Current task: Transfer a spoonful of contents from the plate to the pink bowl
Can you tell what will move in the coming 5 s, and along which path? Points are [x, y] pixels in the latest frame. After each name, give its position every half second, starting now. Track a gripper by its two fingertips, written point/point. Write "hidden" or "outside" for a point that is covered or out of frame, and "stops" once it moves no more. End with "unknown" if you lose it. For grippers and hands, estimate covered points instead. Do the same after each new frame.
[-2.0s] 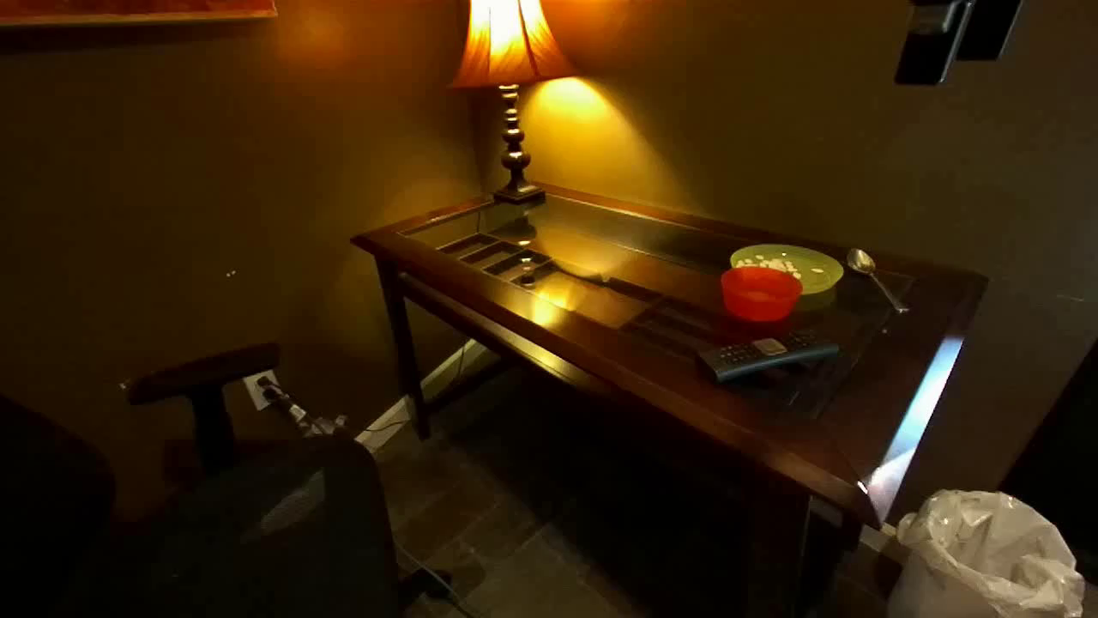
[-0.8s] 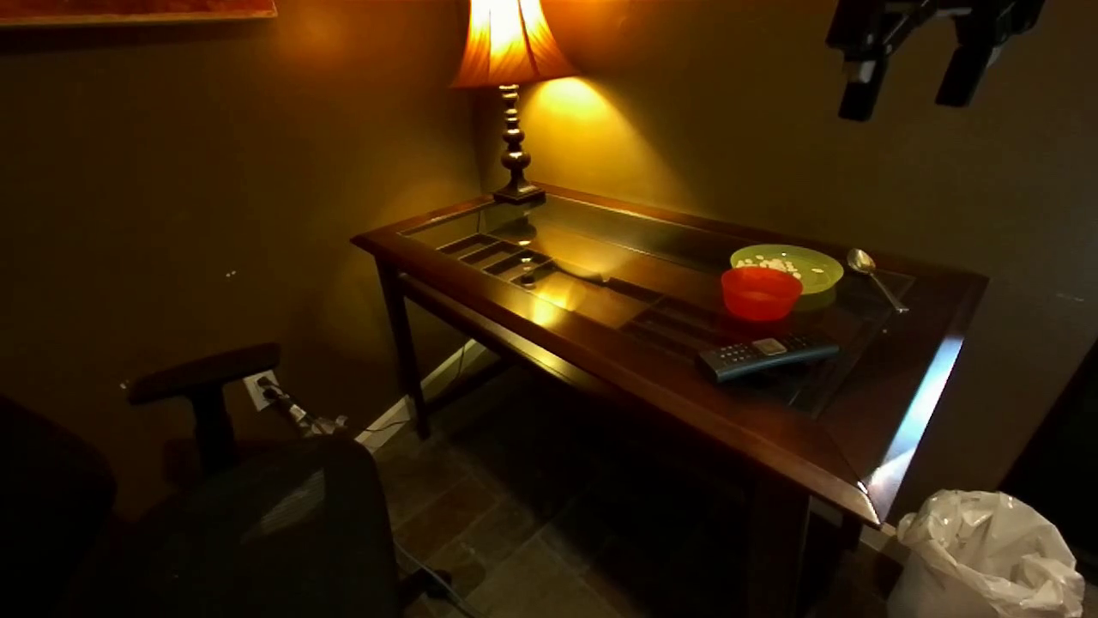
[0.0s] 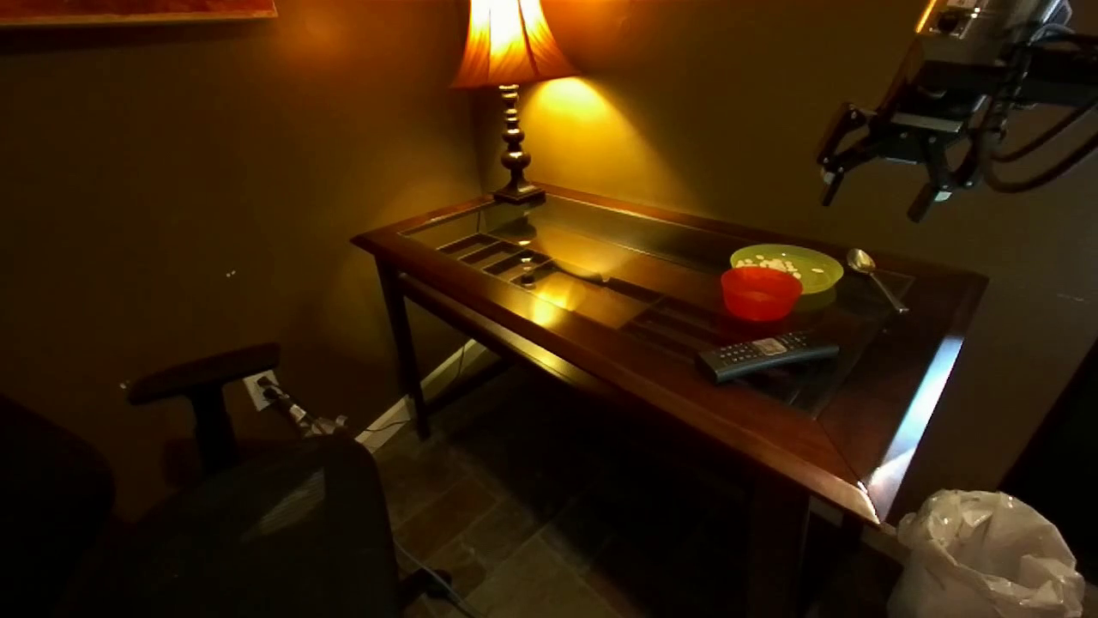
metal spoon: [875, 280] [875, 280] [875, 280] [875, 280] [875, 280] [871, 280] [868, 280] [870, 253] [848, 219] [841, 224] [843, 249]
gripper: [909, 217]/[827, 204] [933, 224]/[861, 210] [949, 230]/[876, 219] [935, 239]/[868, 233] [897, 273]/[845, 270] [888, 281]/[860, 280] [871, 280]/[866, 280] [871, 257]/[866, 256] [850, 220]/[844, 220] [843, 224]/[838, 224] [837, 254]/[831, 255]

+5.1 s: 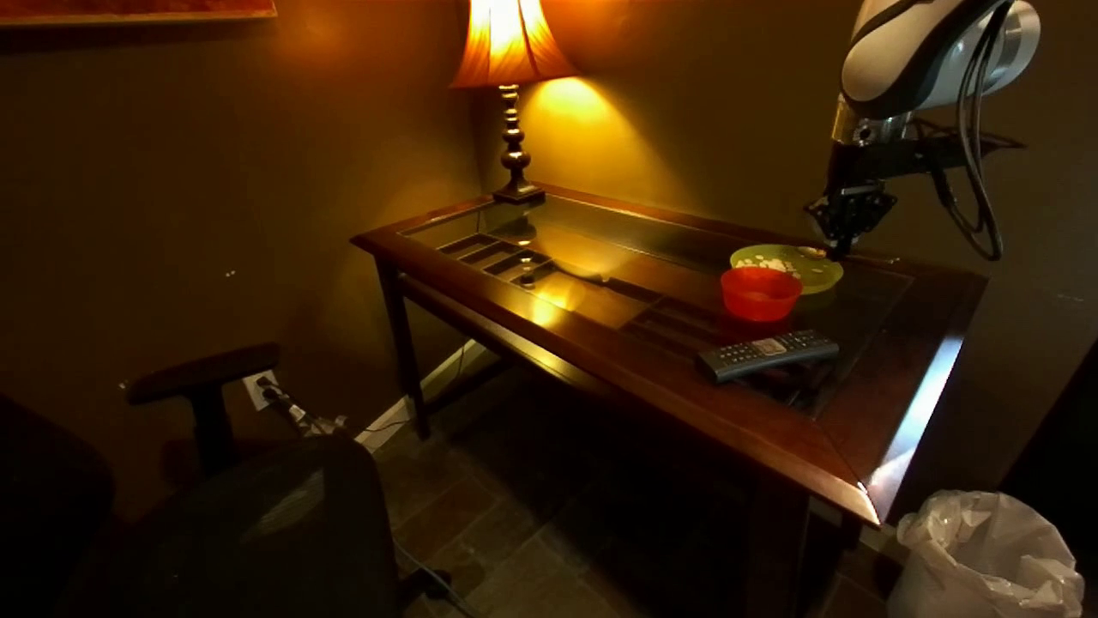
metal spoon: [844, 256] [853, 258] [852, 260] [856, 263] [847, 261] [838, 264] [826, 260] [813, 259] [803, 258] [789, 259] [777, 259]
green plate with food: [786, 270] [786, 270] [786, 270] [786, 270] [786, 270] [784, 269] [776, 267] [767, 264] stops
gripper: [840, 259]/[835, 260] [851, 261]/[845, 261] [852, 267]/[846, 267] [859, 271]/[854, 272] [849, 271]/[844, 272] [845, 273]/[840, 274] [833, 270]/[827, 271] [816, 268]/[811, 269] [807, 265]/[802, 266] [792, 264]/[787, 265] [782, 263]/[777, 263]

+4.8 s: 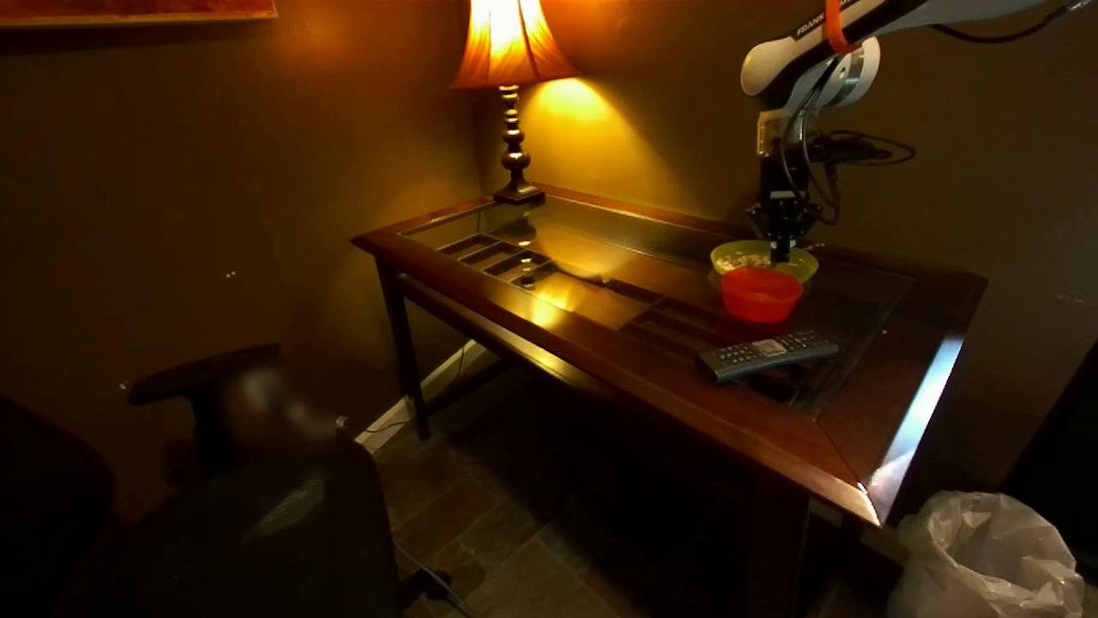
metal spoon: [781, 259] [772, 258] [762, 257] [753, 256] [747, 255] [742, 254] [740, 253] [734, 251] [738, 247] [759, 244] [787, 242]
gripper: [785, 264]/[780, 264] [777, 262]/[772, 262] [768, 261]/[763, 261] [756, 260]/[751, 260] [748, 259]/[743, 259] [746, 257]/[741, 256] [743, 255]/[739, 254] [735, 252]/[730, 251] [736, 255]/[731, 254] [769, 236]/[763, 236] [792, 226]/[786, 226]

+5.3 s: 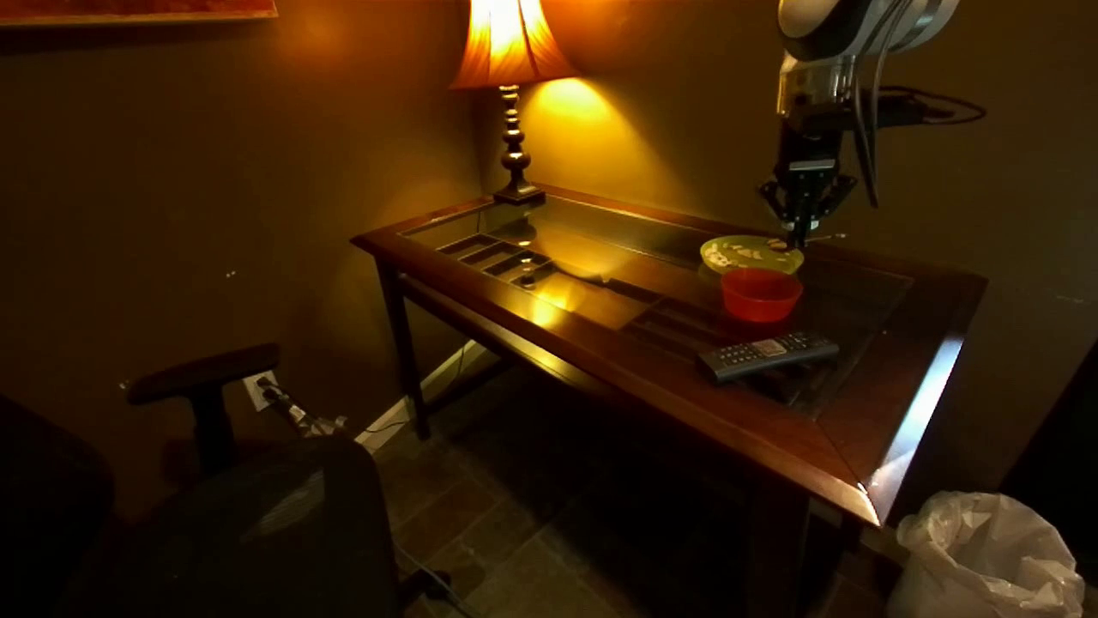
metal spoon: [801, 240] [818, 240] [835, 239] [834, 223] [815, 218] [792, 215] [769, 213] [707, 236] [658, 256] [688, 263] [706, 279]
gripper: [802, 246]/[796, 247] [805, 277]/[799, 278] [821, 265]/[815, 265] [832, 236]/[827, 235] [796, 246]/[791, 244] [786, 239]/[782, 236] [769, 228]/[765, 225] [685, 245]/[681, 244] [657, 259]/[653, 259] [698, 261]/[694, 262] [710, 271]/[705, 272]

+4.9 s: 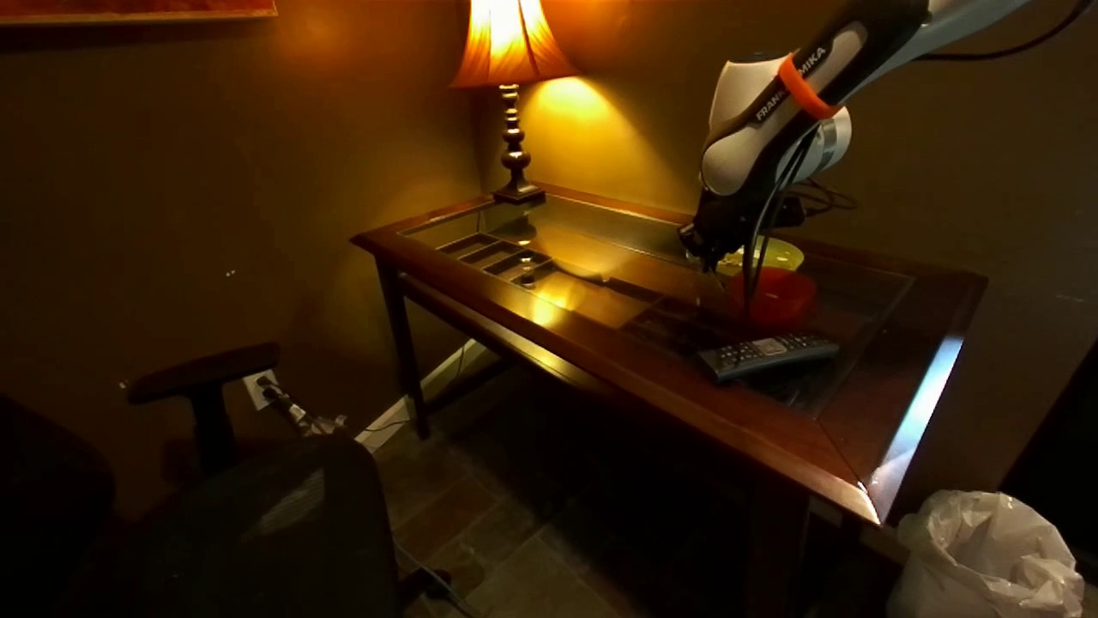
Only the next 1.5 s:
gripper: [710, 271]/[705, 271] [709, 282]/[704, 283] [715, 279]/[701, 282] [755, 213]/[713, 220]

